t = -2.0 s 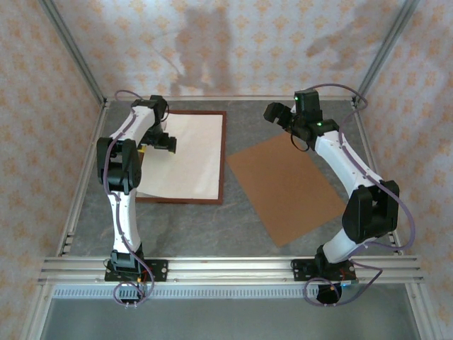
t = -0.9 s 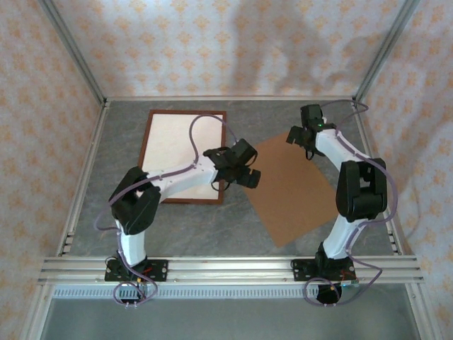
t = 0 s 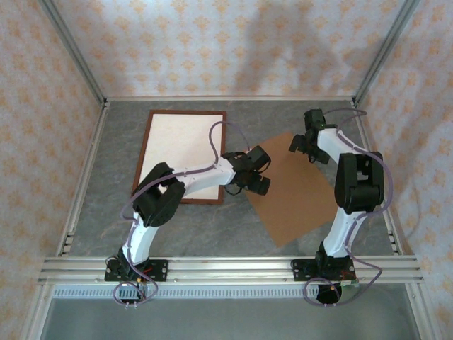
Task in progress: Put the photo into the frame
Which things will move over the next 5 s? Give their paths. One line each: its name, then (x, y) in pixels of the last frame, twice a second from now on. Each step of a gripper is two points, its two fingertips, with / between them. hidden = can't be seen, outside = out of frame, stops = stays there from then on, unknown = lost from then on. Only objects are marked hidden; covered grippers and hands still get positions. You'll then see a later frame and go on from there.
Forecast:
brown backing board: (285, 186) (285, 186) (285, 187) (281, 185) (276, 184) (270, 182) (269, 177) (279, 177) (294, 183) (299, 185) (278, 183)
robot's left gripper: (241, 180)/(262, 187) (237, 186)/(258, 192) (239, 185)/(260, 190) (242, 169)/(263, 173) (241, 162)/(261, 166) (239, 164)/(259, 167) (228, 161)/(248, 160) (243, 173)/(263, 172) (241, 170)/(261, 170) (244, 170)/(265, 171) (240, 167)/(260, 168)
robot's right gripper: (297, 150)/(320, 158) (296, 155)/(318, 164) (298, 160)/(317, 172) (302, 169)/(320, 182) (304, 171)/(318, 182) (302, 171)/(314, 181) (296, 155)/(303, 164) (275, 142)/(282, 148) (327, 152)/(345, 168) (325, 173)/(340, 191) (305, 171)/(316, 184)

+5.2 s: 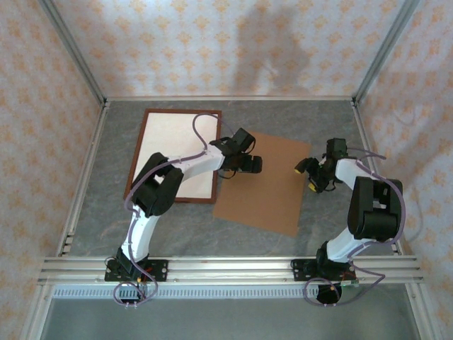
brown backing board: (265, 181) (264, 181) (264, 181) (264, 181) (264, 181) (268, 178) (272, 176) (280, 178) stops
robot's left gripper: (236, 166)/(257, 167) (227, 164)/(248, 167) (226, 165)/(246, 169) (227, 166)/(248, 169) (227, 166)/(248, 168) (227, 166)/(247, 167) (232, 167)/(251, 165) (232, 167)/(251, 166) (243, 175)/(263, 176) (241, 175)/(261, 177) (236, 176)/(256, 178)
robot's right gripper: (298, 171)/(309, 184) (295, 174)/(309, 185) (292, 176)/(307, 187) (292, 176)/(305, 186) (290, 175)/(302, 184) (290, 173)/(301, 183) (278, 147)/(285, 153) (301, 145)/(318, 156) (306, 169)/(324, 179) stops

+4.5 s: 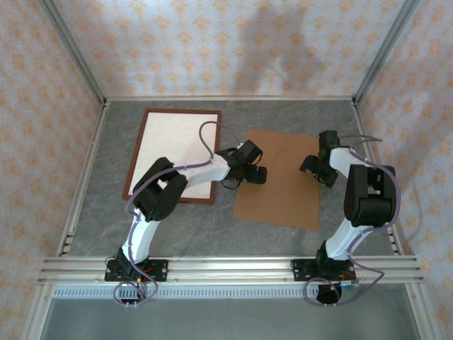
brown backing board: (280, 178) (279, 178) (278, 178) (278, 178) (276, 178) (270, 161) (264, 153) (262, 150) (265, 152) (269, 150) (263, 125)
robot's left gripper: (240, 175)/(261, 177) (235, 176)/(256, 178) (234, 173)/(254, 175) (239, 174)/(257, 175) (237, 173)/(255, 173) (232, 171)/(249, 167) (232, 169)/(248, 163) (235, 169)/(250, 162) (233, 172)/(249, 166) (230, 168)/(247, 162) (156, 149)/(174, 138)
robot's right gripper: (305, 172)/(323, 182) (306, 172)/(322, 181) (305, 172)/(320, 181) (304, 173)/(317, 180) (301, 171)/(313, 179) (299, 140)/(307, 148) (282, 124)/(290, 129) (262, 129)/(270, 134) (272, 137)/(280, 141) (291, 145)/(292, 145) (287, 121)/(288, 121)

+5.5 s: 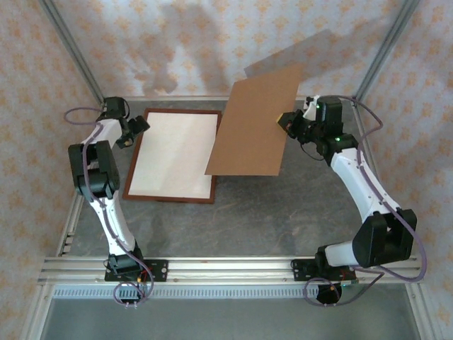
wooden picture frame: (176, 155) (180, 155) (220, 166) (225, 167) stops
white photo sheet: (176, 154) (180, 155) (220, 166) (225, 167) (227, 168) (227, 168) (227, 167) (226, 166) (226, 166) (226, 166) hidden
brown backing board: (254, 124) (254, 123) (257, 125) (238, 146) (226, 160) (225, 159) (224, 157) (225, 157) (226, 159) stops
robot's left gripper: (127, 140)/(143, 128) (141, 145)/(156, 134) (176, 158)/(191, 147) (162, 148)/(176, 136) (160, 149)/(175, 137) (160, 150)/(175, 138) (160, 150)/(175, 139) (161, 150)/(176, 139) (173, 157)/(188, 147) (180, 158)/(195, 149) (183, 160)/(198, 150)
robot's right gripper: (278, 120)/(278, 120) (278, 119)/(278, 119) (280, 120)/(281, 120) (259, 140)/(260, 141) (251, 148)/(252, 148) (250, 148)/(250, 148) (250, 146)/(250, 146) (250, 148)/(250, 149) (248, 149)/(252, 154) (248, 154)/(258, 160) (249, 158)/(262, 164)

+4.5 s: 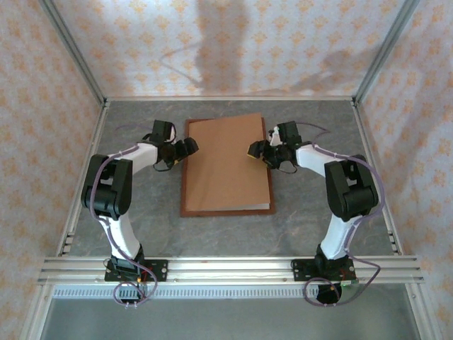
robot's right gripper: (248, 154)/(258, 160) (249, 158)/(262, 164) (251, 160)/(265, 165) (251, 160)/(265, 165) (254, 160)/(268, 164) (252, 143)/(268, 147) (248, 137)/(263, 140) (247, 139)/(262, 142) (248, 139)/(262, 142) (249, 142)/(263, 145) (251, 149)/(265, 153)

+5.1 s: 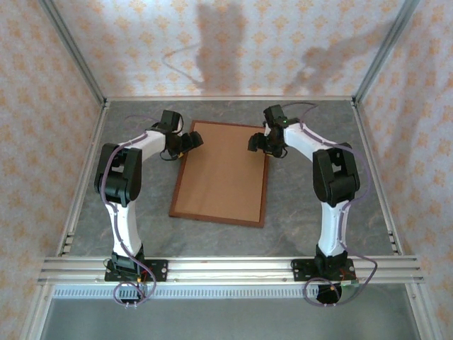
robot's right gripper: (252, 149)/(267, 153) (253, 163)/(269, 166) (249, 168)/(264, 171) (248, 169)/(263, 172) (246, 164)/(260, 168) (253, 160)/(270, 164) (250, 162)/(266, 166) (248, 159)/(262, 164) (249, 157)/(262, 162) stops

